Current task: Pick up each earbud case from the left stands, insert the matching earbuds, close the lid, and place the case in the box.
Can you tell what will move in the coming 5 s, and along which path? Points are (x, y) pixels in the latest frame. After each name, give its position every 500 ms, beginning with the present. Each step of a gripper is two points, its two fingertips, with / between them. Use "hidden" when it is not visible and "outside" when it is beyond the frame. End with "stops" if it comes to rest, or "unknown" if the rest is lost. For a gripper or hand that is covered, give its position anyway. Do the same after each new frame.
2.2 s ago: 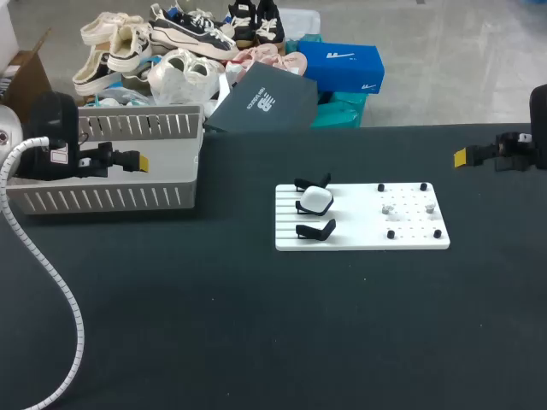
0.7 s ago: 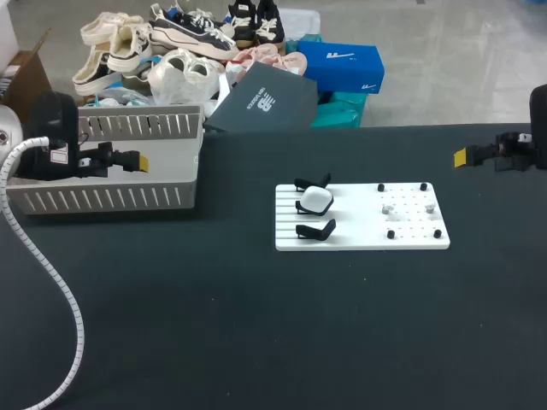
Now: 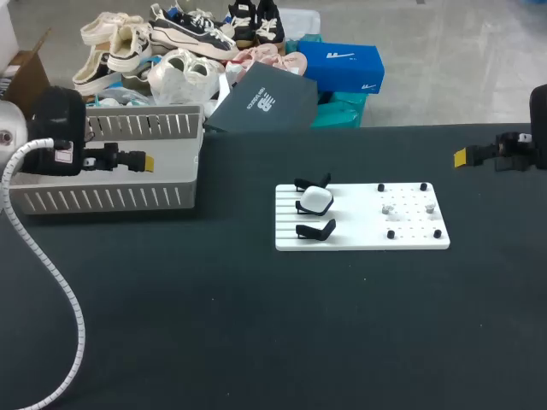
robot's left gripper: (112, 167)/(151, 167) (140, 141)/(170, 158) (182, 134)/(198, 165) (228, 135)/(237, 167) (258, 153)/(263, 186) (276, 177)/(278, 194) (284, 190)/(285, 208) (295, 193)/(296, 210) (303, 192)/(304, 208) (307, 192)/(309, 207) (311, 194)/(312, 208)

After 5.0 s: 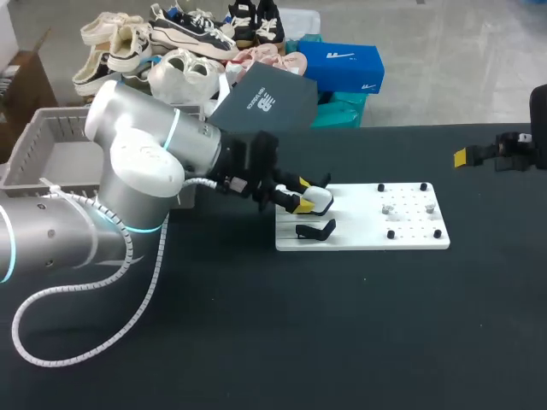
white earbud case: (316, 200) (314, 189) (312, 178) (309, 167) (314, 173) (318, 179) (320, 181) (327, 182) (338, 183) (353, 195) (359, 199)
robot's left gripper: (311, 194)/(312, 208) (312, 196)/(313, 209) (313, 194)/(313, 204) (306, 167)/(306, 176) (312, 167)/(311, 177) (316, 179)/(316, 191) (316, 180)/(316, 191) (317, 181)/(318, 192) (336, 181)/(335, 192) (350, 192)/(350, 204) (356, 196)/(356, 208)
robot's right gripper: (459, 162)/(496, 165) (459, 162)/(496, 165) (459, 162)/(496, 165) (459, 162)/(496, 165) (459, 162)/(496, 165) (459, 162)/(496, 165) (459, 162)/(496, 165) (459, 162)/(495, 165) (459, 162)/(495, 165) (453, 168)/(489, 163) (438, 196)/(471, 179)

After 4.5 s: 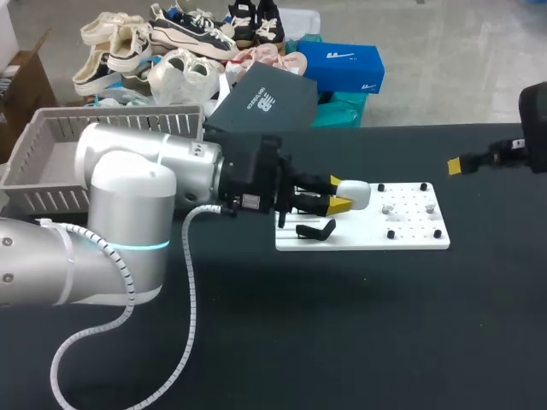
white earbud case: (353, 195) (359, 199) (365, 203) (366, 203) (366, 203) (367, 202) stops
robot's left gripper: (350, 192)/(350, 204) (356, 196)/(356, 208) (361, 200)/(362, 212) stops
robot's right gripper: (453, 168)/(489, 163) (438, 196)/(471, 179) (427, 212)/(459, 192) (401, 221)/(431, 198) (380, 216)/(412, 196) (369, 211)/(401, 192) (372, 209)/(404, 191) (372, 209)/(405, 191) (372, 208)/(405, 189) (371, 198)/(405, 179) (392, 176)/(426, 156)

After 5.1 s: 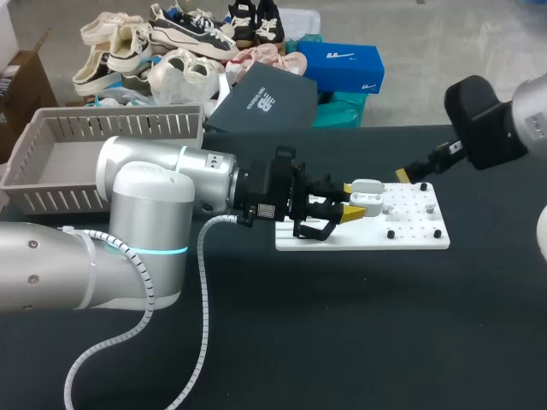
robot's right gripper: (404, 176)/(438, 155) (434, 198)/(471, 175) (421, 201)/(459, 178) (423, 206)/(451, 190) (424, 208)/(444, 197) (416, 210)/(458, 192) (415, 211)/(460, 192) (416, 210)/(462, 193) (416, 198)/(466, 190) (425, 203)/(456, 197) (425, 209)/(447, 203)

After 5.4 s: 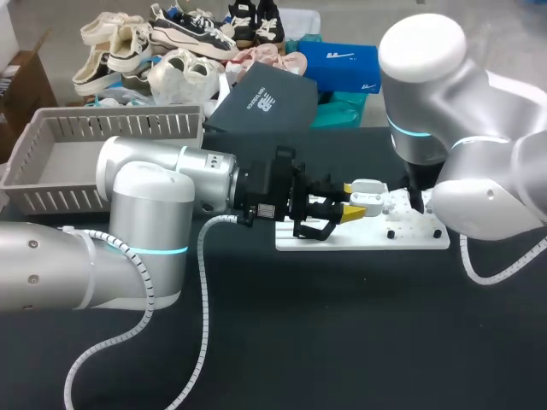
white earbud: (430, 208) (430, 208) (430, 208) hidden (431, 193) (428, 187) (425, 181) (412, 184) (399, 186) (399, 179) (393, 179)
robot's right gripper: (425, 208)/(444, 204) (427, 208)/(441, 205) (430, 209)/(438, 206) (430, 208)/(438, 206) (437, 194)/(445, 192) (445, 172)/(453, 172) (426, 178)/(436, 177) (401, 195)/(411, 195) (396, 194)/(406, 193) (398, 186)/(408, 189) (392, 181)/(402, 184)

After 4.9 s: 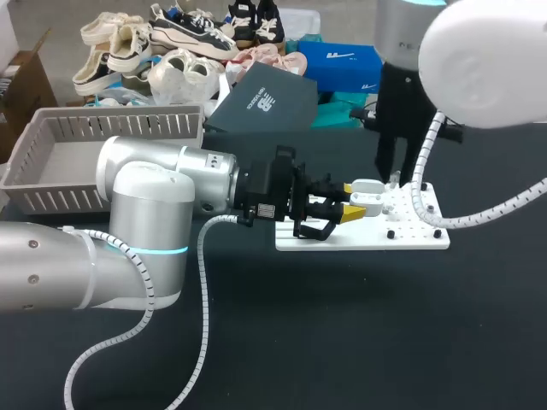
white earbud: (394, 179) (387, 179) (382, 185) (377, 190) (375, 190) (373, 190) (373, 192) (373, 194) stops
robot's right gripper: (393, 182)/(402, 185) (380, 185)/(390, 188) (378, 188)/(387, 192) (378, 191)/(386, 195) (376, 190)/(384, 194) (374, 191)/(382, 195) (375, 193)/(383, 197) (376, 195)/(384, 198) (372, 195)/(386, 201) (365, 181)/(382, 189) (393, 174)/(430, 194)

